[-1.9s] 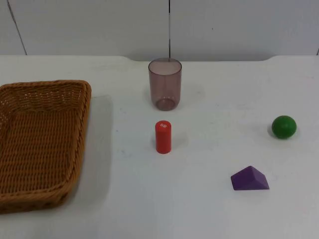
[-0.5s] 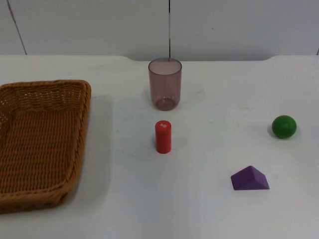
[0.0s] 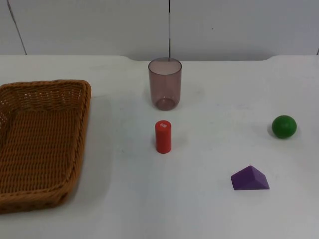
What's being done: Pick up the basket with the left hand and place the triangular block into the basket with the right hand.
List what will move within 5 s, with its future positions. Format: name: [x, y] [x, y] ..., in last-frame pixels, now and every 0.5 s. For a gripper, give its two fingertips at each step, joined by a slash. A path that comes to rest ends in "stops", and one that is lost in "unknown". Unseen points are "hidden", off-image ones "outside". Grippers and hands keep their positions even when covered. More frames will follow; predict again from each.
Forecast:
brown wicker basket: [35, 144] [35, 144] [35, 144] [35, 144] [36, 145] [54, 135] [92, 109] [130, 83] [140, 80] [137, 88] [136, 88]
robot's left gripper: outside outside outside/[0, 135] outside/[6, 145] outside outside outside [74, 93]/[80, 89] [86, 93]/[93, 89] [84, 97]/[90, 94] [84, 97]/[90, 94]
robot's right gripper: outside outside outside outside outside outside outside outside outside outside [275, 168]/[284, 127]

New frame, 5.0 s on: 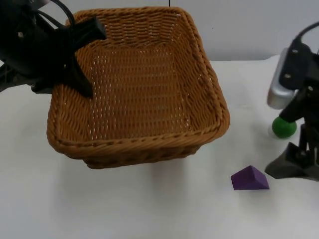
brown wicker basket: [136, 88] [135, 89] [134, 90] [134, 89] [135, 90] [135, 92] [135, 94] [145, 106] [152, 108] stops
purple triangular block: [250, 179] [250, 179] [250, 179] [247, 178] [247, 155] [261, 71] [264, 12] [192, 9] [173, 66] [178, 86] [181, 93]
robot's left gripper: [84, 97]/[90, 94] [84, 97]/[90, 94] [84, 98]/[90, 95] [84, 97]/[90, 94] [84, 97]/[90, 94] [84, 100]/[90, 97] [84, 100]/[91, 97] [91, 112]/[98, 108] [100, 112]/[107, 109] [100, 109]/[107, 106] [100, 109]/[107, 106]
robot's right gripper: [275, 168]/[284, 127] [263, 184]/[263, 146] [258, 198]/[255, 162] [253, 187]/[253, 175] [247, 171]/[254, 162] [256, 77]/[269, 73] [273, 5]/[289, 1] outside [168, 74]/[181, 67] [180, 89]/[192, 80] [174, 94]/[198, 76]

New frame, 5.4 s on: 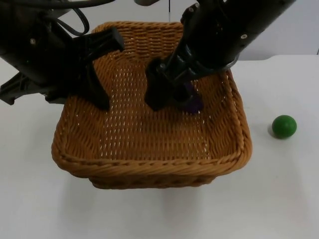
brown wicker basket: [153, 107] [153, 107] [153, 107] [153, 107] [205, 119] [133, 114] [77, 113] [86, 130] [88, 133] [90, 137] [91, 138]
purple triangular block: [183, 98] [183, 98] [183, 97] [184, 98] [232, 110] [163, 106] [110, 107] [116, 124] [117, 127] [118, 130] [118, 131]
robot's left gripper: [100, 109]/[107, 106] [100, 109]/[107, 106] [100, 109]/[107, 106] [101, 109]/[107, 107] [146, 118]/[152, 115] [73, 116]/[79, 113] [34, 124]/[40, 121] [45, 140]/[51, 138] [54, 144]/[59, 141] [48, 142]/[60, 137] [36, 150]/[76, 131]
robot's right gripper: [163, 94]/[198, 69] [178, 34]/[219, 9] outside outside outside outside outside outside outside outside outside

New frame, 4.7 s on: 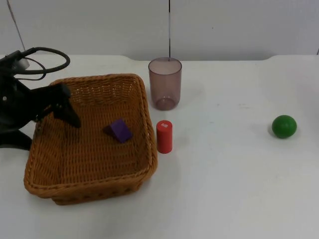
robot's left gripper: [36, 148]/[72, 131] [30, 136]/[71, 117] outside/[42, 60] outside outside outside outside stops

